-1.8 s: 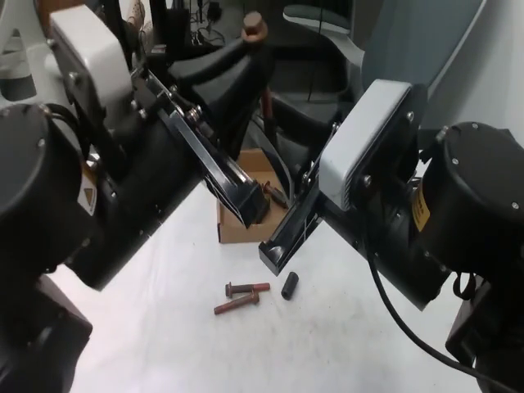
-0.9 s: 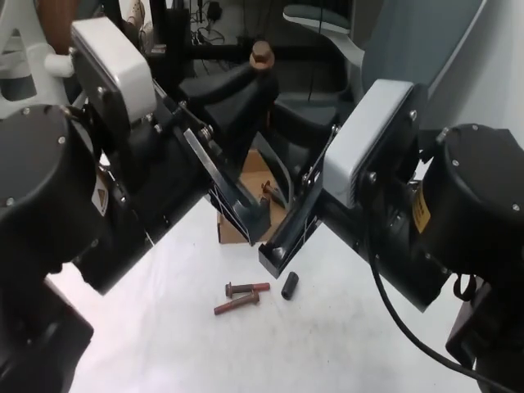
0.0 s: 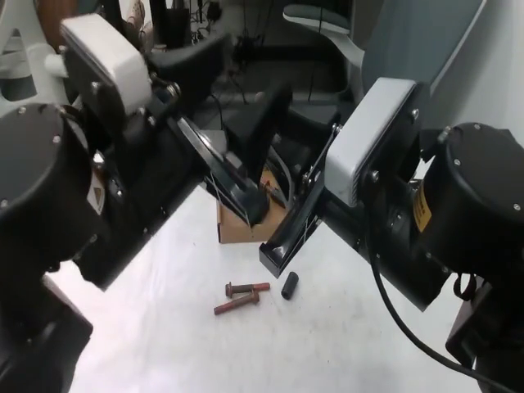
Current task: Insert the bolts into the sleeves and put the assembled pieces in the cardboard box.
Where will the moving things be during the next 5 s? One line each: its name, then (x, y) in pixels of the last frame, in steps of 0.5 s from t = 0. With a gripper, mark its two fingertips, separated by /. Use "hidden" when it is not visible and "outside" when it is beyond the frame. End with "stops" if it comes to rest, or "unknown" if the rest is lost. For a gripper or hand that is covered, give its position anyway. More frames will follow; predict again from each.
rusty flange bolt: hidden (273, 145) (267, 149) (262, 157) (264, 187) (265, 205) stops
black sleeve: hidden (273, 142) hidden hidden hidden (269, 210) (269, 210) hidden (269, 210) stops
black sleeve: (290, 286) (290, 286) (290, 286) (290, 286) (290, 286) (290, 286) (290, 286) (290, 286) (290, 286) (293, 289) (300, 295)
left gripper: (227, 39)/(286, 88) (123, 0)/(176, 0) (106, 78)/(139, 86) (93, 141)/(111, 155) (99, 143)/(118, 158) (110, 152)/(129, 168) (123, 172)/(140, 188) (128, 186)/(143, 201) (140, 194)/(154, 211) (155, 204)/(169, 223) (155, 204)/(169, 223)
right gripper: (274, 115)/(259, 138) (276, 115)/(257, 131) (271, 133)/(257, 145) (269, 154)/(257, 162) (273, 186)/(259, 195) (274, 167)/(258, 180) (272, 160)/(275, 170) (275, 250)/(316, 256) (281, 274)/(329, 284) (282, 276)/(324, 285) (275, 284)/(321, 296)

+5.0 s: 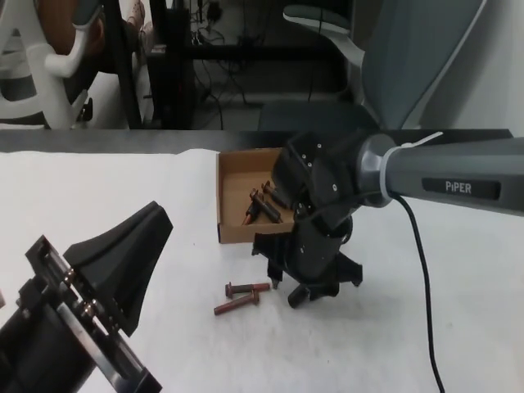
black sleeve: (300, 295) (299, 295) (300, 262) hidden hidden hidden hidden hidden hidden hidden hidden
rusty flange bolt: (237, 303) (237, 303) (237, 303) (237, 303) hidden hidden (237, 303) (237, 303) (236, 319) (245, 260) (208, 148)
left gripper: (155, 204)/(169, 223) (135, 174)/(153, 194) (161, 220)/(174, 238) (212, 257)/(219, 274) (249, 280)/(264, 300) (248, 287)/(255, 309) (241, 297)/(245, 323) (246, 296)/(250, 317) (248, 307)/(251, 321) (255, 240)/(261, 251) (211, 118)/(222, 134)
right gripper: (275, 284)/(321, 296) (285, 299)/(313, 315) (291, 264)/(307, 268) (284, 102)/(291, 117) (345, 61)/(340, 81) (368, 54)/(363, 78) (368, 53)/(363, 77) (368, 52)/(363, 76) (368, 50)/(363, 74) (381, 71)/(376, 93) (402, 156)/(392, 179)

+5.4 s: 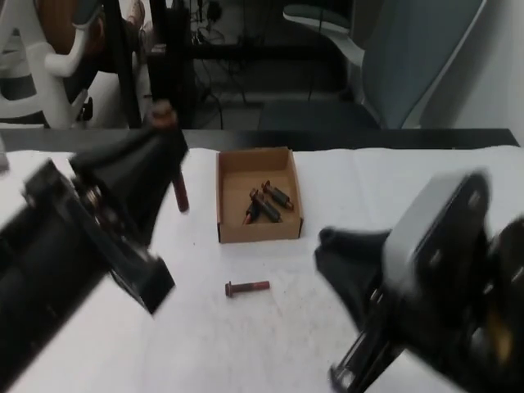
black sleeve: (329, 248) (295, 253) (260, 257) (249, 265) (248, 274) (250, 275) (251, 272) (263, 271) (279, 274) hidden (263, 203)
rusty flange bolt: (171, 156) (199, 169) (226, 183) (237, 201) (242, 215) (246, 230) (251, 246) (263, 263) (274, 240) (267, 154) (262, 167)
left gripper: (166, 126)/(182, 143) (192, 138)/(209, 154) (218, 151)/(237, 164) (231, 169)/(249, 183) (237, 183)/(255, 197) (240, 193)/(261, 211) (240, 201)/(268, 228) (208, 156)/(238, 182) (152, 124)/(177, 142) (137, 235)/(152, 251) (132, 280)/(143, 295)
right gripper: (331, 235)/(318, 256) (297, 240)/(282, 261) (263, 245)/(246, 266) (252, 252)/(235, 273) (251, 260)/(232, 282) (252, 261)/(233, 283) (253, 259)/(235, 281) (265, 255)/(248, 275) (278, 222)/(264, 236) (272, 146)/(260, 157) (269, 166)/(257, 175)

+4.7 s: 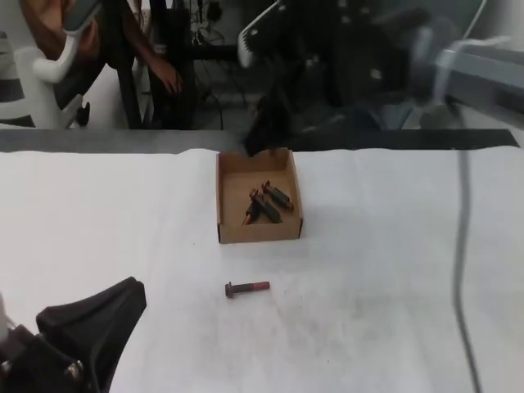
black sleeve: hidden (263, 203) (264, 211) hidden hidden hidden hidden hidden (264, 214) stops
rusty flange bolt: (264, 120) (260, 199) (258, 203) hidden hidden hidden hidden hidden (260, 209) stops
rusty flange bolt: (247, 288) (247, 288) (247, 288) (247, 288) (247, 288) (247, 288) (247, 288) (261, 264) (312, 122) (401, 84) (468, 149)
left gripper: (131, 279)/(142, 295) (132, 280)/(143, 296) (132, 280)/(143, 296) (125, 261)/(138, 278) (119, 243)/(133, 260) (114, 228)/(129, 246) (117, 230)/(132, 250) (124, 245)/(138, 264) (162, 285)/(173, 303) (215, 350)/(226, 359) (252, 389)/(262, 391)
right gripper: (269, 115)/(258, 125) (269, 200)/(256, 209) (269, 189)/(251, 196) (261, 217)/(251, 229) (254, 244)/(251, 262) (247, 269)/(251, 292) (240, 281)/(242, 298) (252, 257)/(252, 270) (307, 108)/(300, 119) (396, 54)/(385, 72) (460, 109)/(450, 132)

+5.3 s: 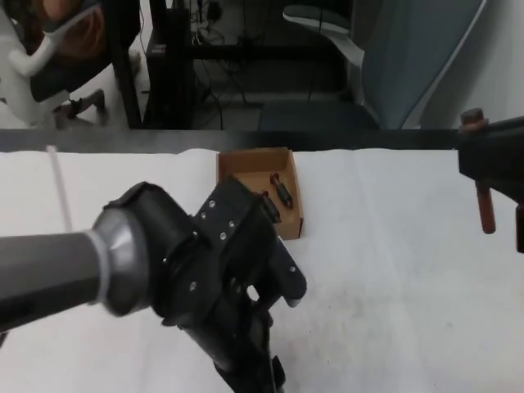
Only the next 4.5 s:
rusty flange bolt: (481, 170) (461, 181) (458, 183) (429, 162) (361, 146) (250, 136) (206, 157) (199, 176) (202, 180) (194, 207)
black sleeve: hidden hidden hidden hidden (228, 214) (215, 233) (212, 237) (214, 241) (206, 228) (193, 211)
left gripper: (260, 383)/(268, 391) (258, 391)/(264, 391) (264, 391)/(268, 391) (254, 347)/(260, 352) (229, 233)/(241, 250) (211, 229)/(226, 248) (208, 234)/(223, 252) (209, 236)/(224, 254) (202, 221)/(219, 238) (187, 201)/(205, 220)
right gripper: (471, 134)/(462, 157) (449, 145)/(440, 168) (446, 147)/(438, 171) (420, 128)/(412, 149) (361, 116)/(350, 136) (250, 108)/(238, 127) (203, 129)/(191, 148) (195, 146)/(183, 164) (197, 148)/(186, 167) (211, 151)/(178, 179)

